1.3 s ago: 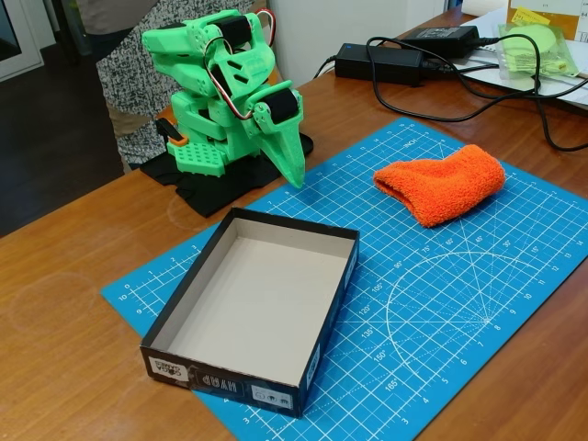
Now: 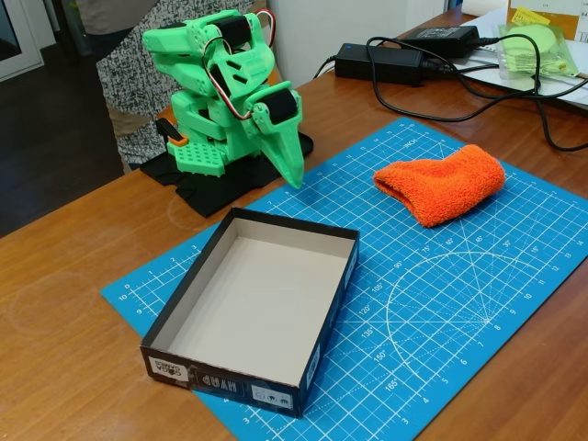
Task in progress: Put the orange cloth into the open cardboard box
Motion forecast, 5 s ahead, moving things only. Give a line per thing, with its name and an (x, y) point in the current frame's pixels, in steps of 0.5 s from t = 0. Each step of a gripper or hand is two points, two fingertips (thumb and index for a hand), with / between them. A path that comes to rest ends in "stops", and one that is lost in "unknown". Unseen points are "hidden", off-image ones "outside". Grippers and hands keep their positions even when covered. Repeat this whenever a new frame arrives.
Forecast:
orange cloth: (442, 185) (442, 185) (442, 185) (458, 184) (462, 175) (407, 140) (314, 146) (232, 229) (254, 242) (243, 257) (238, 272)
human hand: outside outside (64, 416)/(61, 347) (75, 423)/(93, 351) (48, 373)/(65, 323) outside outside outside outside outside outside
gripper: (300, 185)/(300, 185) (370, 106)/(389, 89) (414, 161)/(426, 167) (453, 192)/(471, 206) (463, 187)/(465, 188) (444, 110)/(445, 110) (317, 147)/(318, 147) (237, 224)/(238, 225) (253, 241)/(254, 242) (258, 249)/(260, 250) (241, 271)/(270, 295)

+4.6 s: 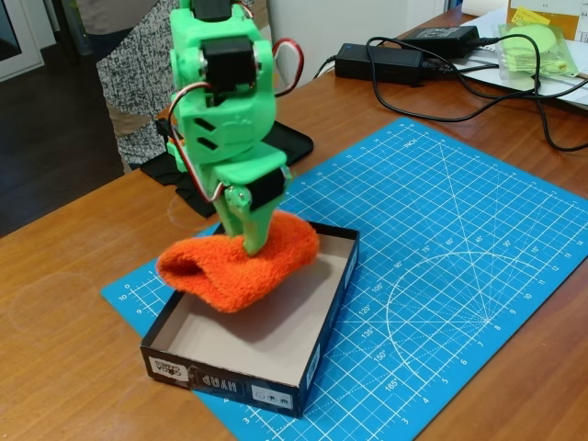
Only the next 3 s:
orange cloth: (238, 261) (238, 275) (239, 290) (239, 301) stops
gripper: (246, 253)/(248, 254) (246, 269)/(278, 294) (266, 135)/(266, 135) (291, 182)/(291, 182) (285, 192)/(285, 192) stops

